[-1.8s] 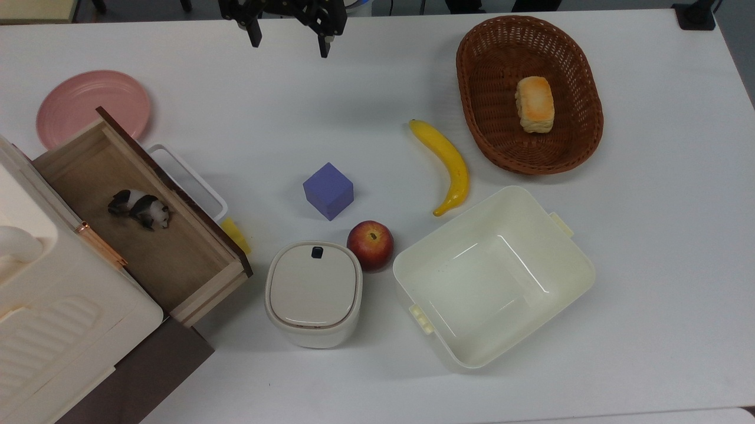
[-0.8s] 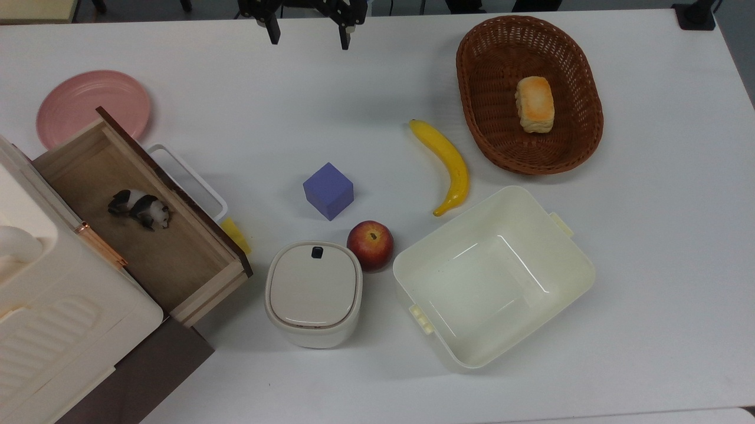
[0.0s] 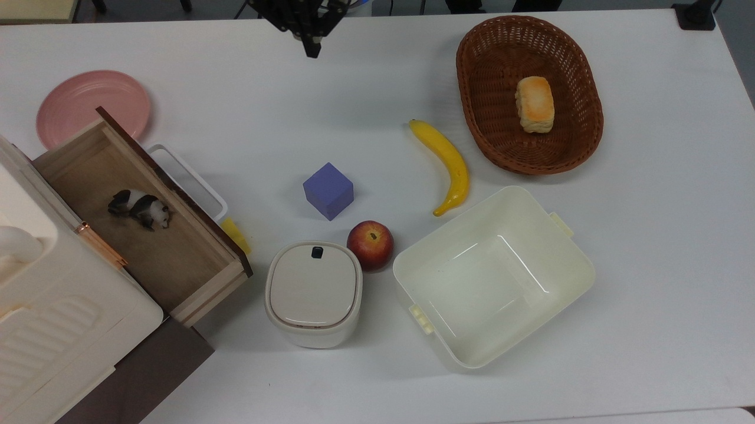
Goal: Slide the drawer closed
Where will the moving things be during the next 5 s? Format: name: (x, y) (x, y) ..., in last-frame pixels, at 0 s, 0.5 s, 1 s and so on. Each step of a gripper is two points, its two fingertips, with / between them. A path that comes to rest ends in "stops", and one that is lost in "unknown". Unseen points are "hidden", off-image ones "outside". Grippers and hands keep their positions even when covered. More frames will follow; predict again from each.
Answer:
wooden drawer with white handle: (140, 219) (140, 219) (140, 219) (140, 219) (140, 219) (138, 220) (129, 226) (114, 236) (104, 243) (99, 247) (94, 250)
toy panda: (139, 210) (139, 210) (139, 210) (139, 210) (139, 210) (137, 211) (128, 216) (114, 226) (104, 232) (99, 236) (98, 238)
gripper: (314, 53)/(315, 53) (282, 96)/(282, 96) (242, 151)/(242, 152) (229, 163)/(229, 163) (221, 176)/(221, 176) (209, 180)/(209, 180) (197, 186)/(197, 186) (180, 199)/(181, 200) (177, 202)/(177, 202) (167, 208)/(167, 209) (164, 210)/(164, 211)

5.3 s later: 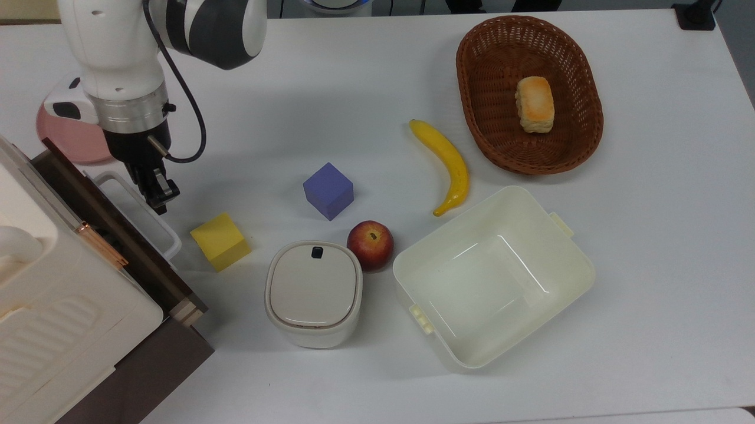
wooden drawer with white handle: (91, 252) (83, 258) (77, 261) (73, 265) (68, 268) stops
gripper: (160, 212)/(160, 213) (152, 215)/(152, 215) (146, 219)/(146, 219) (144, 225)/(144, 225) (137, 229)/(137, 229) (140, 228)/(140, 229) (200, 227)/(200, 227) (277, 194)/(277, 194) (299, 94)/(303, 94) (282, 76)/(337, 76) (266, 69)/(327, 76)

